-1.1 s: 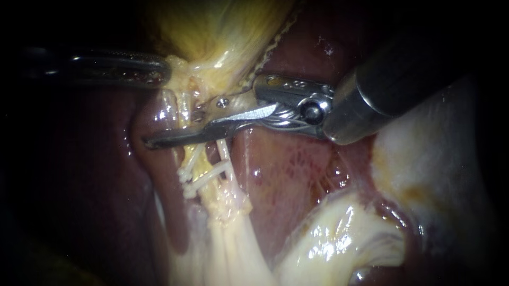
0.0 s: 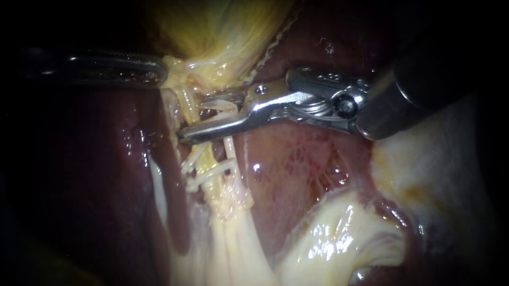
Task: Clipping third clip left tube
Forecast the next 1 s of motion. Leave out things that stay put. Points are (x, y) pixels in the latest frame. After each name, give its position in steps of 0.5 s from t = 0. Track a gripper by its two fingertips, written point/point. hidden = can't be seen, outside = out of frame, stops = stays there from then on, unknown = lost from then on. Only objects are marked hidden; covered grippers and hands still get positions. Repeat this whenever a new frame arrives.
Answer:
white surgical clip: (213, 115) (197, 120) (183, 109)
right gripper: (181, 137)/(194, 100) (165, 143)/(178, 106) (153, 130)/(168, 95)

